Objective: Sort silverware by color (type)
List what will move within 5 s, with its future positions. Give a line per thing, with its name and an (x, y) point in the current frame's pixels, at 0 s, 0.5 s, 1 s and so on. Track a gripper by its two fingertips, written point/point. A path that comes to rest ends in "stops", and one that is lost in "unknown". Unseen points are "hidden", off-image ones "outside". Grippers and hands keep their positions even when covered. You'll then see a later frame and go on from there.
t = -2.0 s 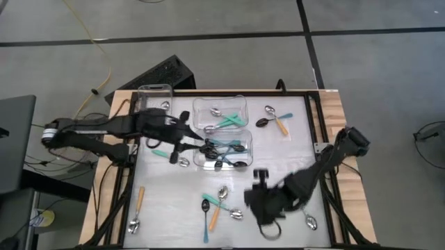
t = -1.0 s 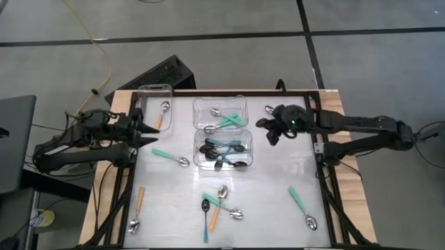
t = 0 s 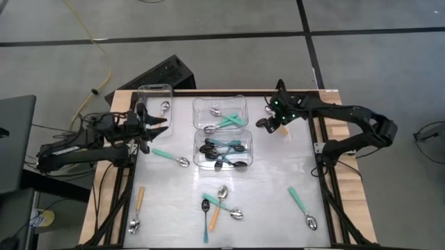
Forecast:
spoon with orange handle: (277, 120) (277, 120) (277, 120) (277, 120) (277, 120) (277, 120) (277, 118) (277, 115) (265, 108) (236, 114) (202, 130)
robot's left gripper: (168, 122)/(169, 128) (170, 126)/(170, 135) (170, 134)/(169, 144) (170, 136)/(169, 146) (170, 138)/(168, 147) (170, 139)/(167, 149) (170, 139)/(167, 149) (170, 139)/(167, 149) (170, 140)/(168, 149) (176, 135)/(174, 144) (186, 134)/(184, 144)
robot's right gripper: (268, 124)/(274, 121) (269, 128)/(275, 124) (269, 126)/(276, 122) (271, 124)/(279, 120) (273, 124)/(280, 120) (273, 130)/(280, 126) (280, 127)/(287, 123) (280, 126)/(282, 125) (274, 116)/(275, 115) (234, 124)/(235, 123) (200, 142)/(200, 140)

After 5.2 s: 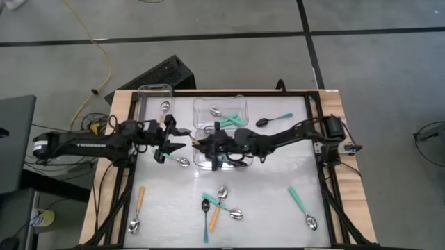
spoon with orange handle: (189, 137) (188, 134) (187, 130) (188, 129) (188, 117) (165, 116) (158, 115) stops
robot's left gripper: (188, 135)/(185, 145) (194, 133)/(193, 143) (193, 125)/(193, 132) (194, 128)/(194, 129) (191, 116)/(192, 117) (165, 105)/(165, 105) (154, 108)/(157, 110) (156, 108)/(163, 113) (172, 129)/(173, 135) (176, 136)/(179, 142) (177, 131)/(180, 135)
robot's right gripper: (193, 144)/(193, 142) (190, 141)/(191, 140) (191, 137)/(191, 135) (191, 137)/(191, 136) (196, 135)/(198, 123) (212, 130)/(215, 116) (226, 128)/(229, 115) (225, 138)/(229, 125) (212, 168)/(214, 153) (208, 183)/(209, 168) (209, 190)/(209, 175)

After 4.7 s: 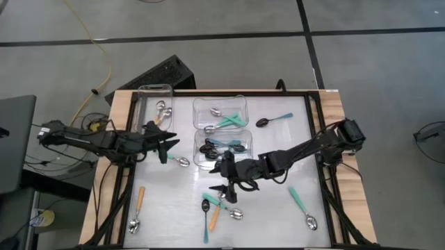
spoon with orange handle: (218, 208) (218, 208) (218, 208) (218, 208) (218, 208) (218, 208) (218, 208) (218, 207) (217, 205) (214, 193) (203, 171)
robot's left gripper: (177, 134)/(179, 139) (177, 130)/(179, 133) (182, 140)/(182, 140) (176, 152)/(176, 153) (174, 153)/(174, 154) (174, 154)/(174, 154) (174, 154)/(174, 154) (174, 154)/(174, 154) (175, 147)/(175, 148) (175, 143)/(175, 144) (176, 155)/(176, 156)
robot's right gripper: (209, 187)/(209, 172) (209, 190)/(209, 175) (210, 191)/(209, 175) (218, 215)/(213, 200) (216, 222)/(208, 209) (218, 219)/(209, 207) (219, 218)/(211, 209) (216, 214)/(212, 210) (211, 211)/(210, 209) (214, 200)/(212, 198) (198, 169)/(196, 167)

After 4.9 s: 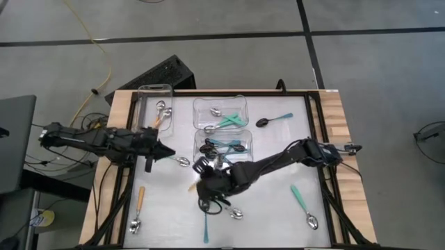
spoon with orange handle: (207, 175) (191, 155) (187, 148) (187, 148) (188, 149) (172, 124) (158, 105) (153, 109) (155, 115) stops
robot's left gripper: (176, 152)/(176, 152) (178, 156)/(176, 161) (182, 160)/(180, 167) (181, 163)/(180, 167) (182, 160)/(182, 160) (179, 135)/(179, 135) (153, 112)/(154, 113) (148, 116)/(150, 117) (149, 115)/(154, 117) (164, 121)/(166, 124) (177, 144)/(177, 150)
robot's right gripper: (204, 176)/(202, 174) (187, 155)/(185, 154) (181, 151)/(180, 150) (181, 151)/(180, 150) (181, 152)/(178, 150) (192, 155)/(185, 148) (228, 155)/(226, 143) (231, 160)/(229, 149) (230, 167)/(228, 156) (218, 185)/(216, 172) (220, 204)/(220, 191)

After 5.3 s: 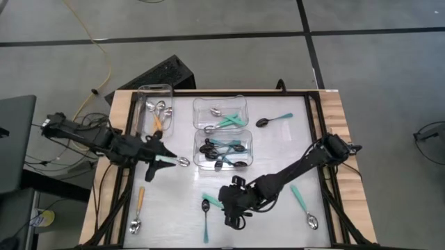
spoon with mint green handle: (222, 206) (222, 206) (222, 206) (224, 193) (221, 157) (221, 121) (221, 116) (217, 118) stops
robot's left gripper: (177, 156)/(177, 163) (178, 159)/(177, 166) (179, 160)/(178, 167) (179, 160)/(178, 167) (179, 149)/(179, 156) (177, 140)/(179, 147) (175, 138)/(178, 144) (175, 139)/(178, 145) (175, 146)/(177, 152) (174, 148)/(176, 154) (175, 149)/(176, 155)
robot's right gripper: (222, 210)/(224, 198) (217, 211)/(220, 200) (222, 208)/(224, 202) (225, 192)/(226, 190) (223, 157)/(223, 155) (219, 123)/(219, 121) (228, 110)/(228, 108) (228, 113)/(228, 106) (228, 121)/(228, 113) (255, 144)/(257, 135) (272, 174)/(277, 167)

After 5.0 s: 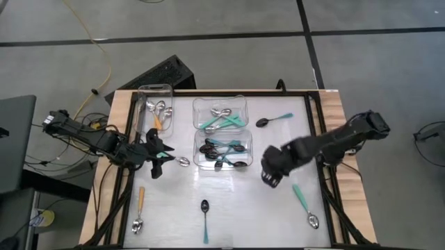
spoon with mint green handle: (306, 207) (306, 207) (306, 207) (306, 207) (295, 195) (282, 179) (257, 150) (232, 120) (222, 108) (220, 109) (219, 111)
robot's right gripper: (272, 174)/(277, 167) (294, 207)/(301, 201) (299, 203)/(306, 198) (298, 203)/(304, 198) (292, 192)/(294, 190) (275, 172)/(277, 171) (241, 143)/(243, 141) (214, 112)/(215, 110) (216, 110)/(216, 107) (218, 116)/(218, 114) (216, 120)/(217, 109)

